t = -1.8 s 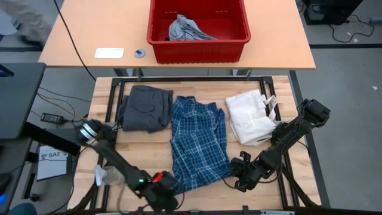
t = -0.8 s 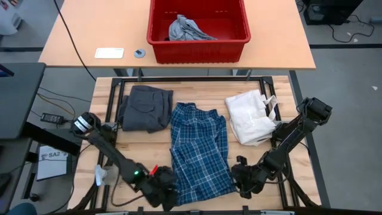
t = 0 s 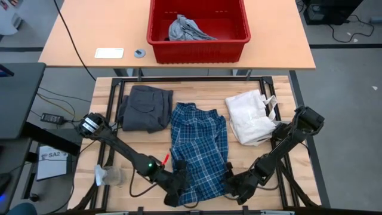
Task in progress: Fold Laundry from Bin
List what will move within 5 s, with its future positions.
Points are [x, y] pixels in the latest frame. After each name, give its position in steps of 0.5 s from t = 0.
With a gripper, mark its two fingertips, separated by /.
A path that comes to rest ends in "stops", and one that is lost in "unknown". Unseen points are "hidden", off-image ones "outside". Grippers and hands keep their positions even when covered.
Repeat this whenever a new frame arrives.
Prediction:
blue plaid pants: [200, 154] [200, 154] [200, 154] [200, 155] [200, 155] [201, 156] [201, 156] [201, 156] [201, 155] [202, 151] [203, 147]
robot's left gripper: [191, 183]/[189, 191] [190, 182]/[189, 189] [187, 174]/[188, 182] [187, 164]/[188, 171] [184, 163]/[185, 170] [180, 159]/[181, 167] [178, 159]/[179, 167] [177, 160]/[178, 168] [178, 156]/[179, 164] [181, 141]/[184, 147] [182, 128]/[185, 134]
robot's right gripper: [221, 191]/[218, 183] [213, 191]/[213, 191] [214, 187]/[212, 182] [218, 190]/[216, 182] [218, 190]/[217, 189] [219, 188]/[218, 183] [221, 188]/[220, 181] [220, 184]/[220, 184] [215, 116]/[215, 116] [215, 88]/[215, 88] [218, 80]/[218, 80]

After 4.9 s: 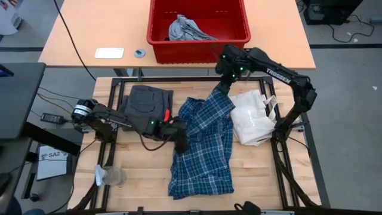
robot's left gripper: [182, 130]/[185, 136] [181, 129]/[185, 134] [171, 126]/[174, 133] [176, 122]/[178, 128] [175, 122]/[178, 128] [174, 121]/[176, 127] [173, 116]/[176, 122] [173, 115]/[176, 121] [183, 127]/[182, 134] [193, 135]/[192, 142] [191, 177]/[188, 184]
robot's right gripper: [220, 85]/[220, 85] [221, 87]/[223, 84] [221, 104]/[222, 98] [225, 109]/[223, 104] [226, 111]/[224, 106] [223, 100]/[223, 100] [197, 80]/[197, 80] [203, 87]/[207, 80] [210, 104]/[213, 98] [217, 138]/[219, 131] [216, 172]/[216, 164]

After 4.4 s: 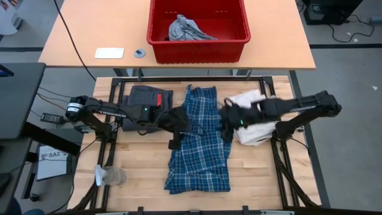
robot's left gripper: [192, 129]/[191, 137] [191, 172]/[187, 179] [192, 171]/[190, 178] [187, 173]/[185, 179] [186, 170]/[184, 174] [194, 167]/[194, 167] [203, 145]/[203, 145] [205, 128]/[205, 128] [198, 111]/[198, 111] [187, 90]/[187, 90] [185, 88]/[186, 89]
robot's right gripper: [216, 130]/[218, 123] [217, 170]/[216, 162] [215, 172]/[214, 165] [216, 174]/[216, 167] [218, 176]/[219, 169] [221, 170]/[223, 164] [218, 165]/[222, 154] [219, 152]/[224, 143] [227, 120]/[227, 120] [222, 92]/[222, 92] [218, 94]/[218, 94]

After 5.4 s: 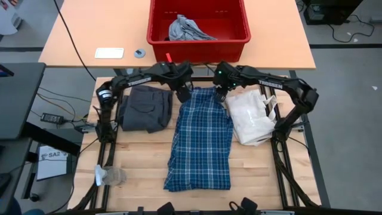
robot's left gripper: [179, 87]/[183, 93] [185, 91]/[188, 98] [189, 91]/[194, 96] [192, 90]/[196, 94] [198, 94]/[199, 95] [195, 91]/[195, 91] [188, 83]/[189, 83] [186, 101]/[186, 102] [189, 146]/[187, 156] [176, 179]/[173, 191] [177, 184]/[176, 196]
robot's right gripper: [218, 91]/[221, 86] [219, 86]/[225, 76] [219, 93]/[225, 84] [217, 93]/[223, 85] [218, 92]/[224, 84] [219, 91]/[225, 85] [221, 93]/[226, 87] [217, 109]/[221, 101] [223, 150]/[224, 140] [220, 181]/[219, 170] [215, 190]/[217, 178]

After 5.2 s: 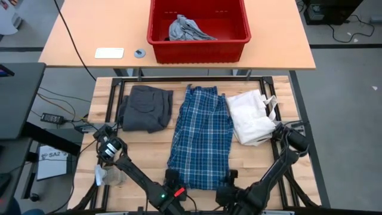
blue plaid pants: [201, 141] [201, 141] [203, 146] [203, 158] [211, 143] [209, 132] [210, 129] stops
robot's left gripper: [177, 180]/[176, 190] [176, 180]/[176, 181] [169, 178]/[169, 178] [164, 200]/[164, 200] [182, 154]/[182, 154] [190, 112]/[190, 112] [190, 107]/[190, 109] [184, 95]/[189, 102] [185, 124]/[191, 129] [180, 128]/[190, 136] [186, 134]/[197, 138]
robot's right gripper: [218, 193]/[220, 180] [219, 194]/[221, 183] [223, 187]/[223, 187] [229, 212]/[229, 211] [243, 164]/[243, 164] [242, 122]/[242, 122] [240, 117]/[240, 116] [236, 117]/[243, 115] [235, 123]/[242, 122] [235, 140]/[242, 139] [230, 146]/[238, 148]

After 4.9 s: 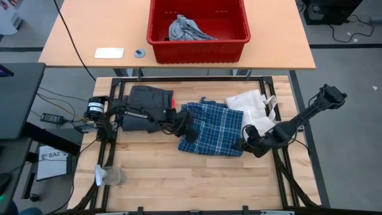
blue plaid pants: [211, 128] [210, 127] [208, 130] [197, 120] [179, 106] [157, 78] [148, 87] [146, 104] [148, 106] stops
robot's left gripper: [183, 134]/[194, 139] [190, 135]/[199, 137] [197, 141]/[198, 142] [195, 133]/[195, 133] [170, 110]/[170, 110] [148, 78]/[149, 78] [136, 92]/[137, 92] [133, 112]/[135, 112] [127, 106]/[134, 107] [134, 88]/[139, 89] [136, 113]/[141, 114]
robot's right gripper: [232, 147]/[240, 149] [223, 141]/[231, 144] [216, 146]/[218, 147] [210, 142]/[210, 142] [195, 107]/[195, 107] [169, 78]/[169, 78] [161, 91]/[162, 91] [168, 112]/[170, 112] [164, 120]/[170, 118] [172, 104]/[180, 100] [173, 112]/[179, 108]

